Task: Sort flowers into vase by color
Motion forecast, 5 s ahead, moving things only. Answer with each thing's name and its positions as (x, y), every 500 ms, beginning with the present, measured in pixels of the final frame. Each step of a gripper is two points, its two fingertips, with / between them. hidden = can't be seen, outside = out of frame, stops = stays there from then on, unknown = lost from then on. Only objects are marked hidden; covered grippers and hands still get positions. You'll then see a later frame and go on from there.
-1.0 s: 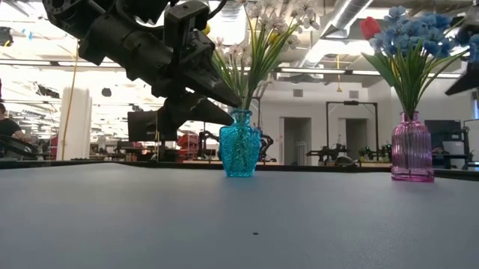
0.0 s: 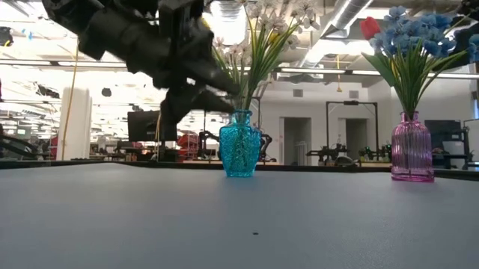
robot's left gripper: (233, 116)/(238, 101) (201, 70)/(202, 56) (162, 69)/(163, 56) (151, 59)/(151, 47) (151, 58)/(150, 45) (141, 53)/(139, 41) (129, 59)/(126, 47) (126, 76)/(122, 64) (126, 84)/(123, 74) stops
robot's right gripper: (433, 69)/(433, 69) (433, 71)/(433, 71) (434, 62)/(434, 62) (445, 52)/(445, 52) (444, 71)/(444, 71) (442, 70)/(443, 70) (433, 66)/(433, 67) stops

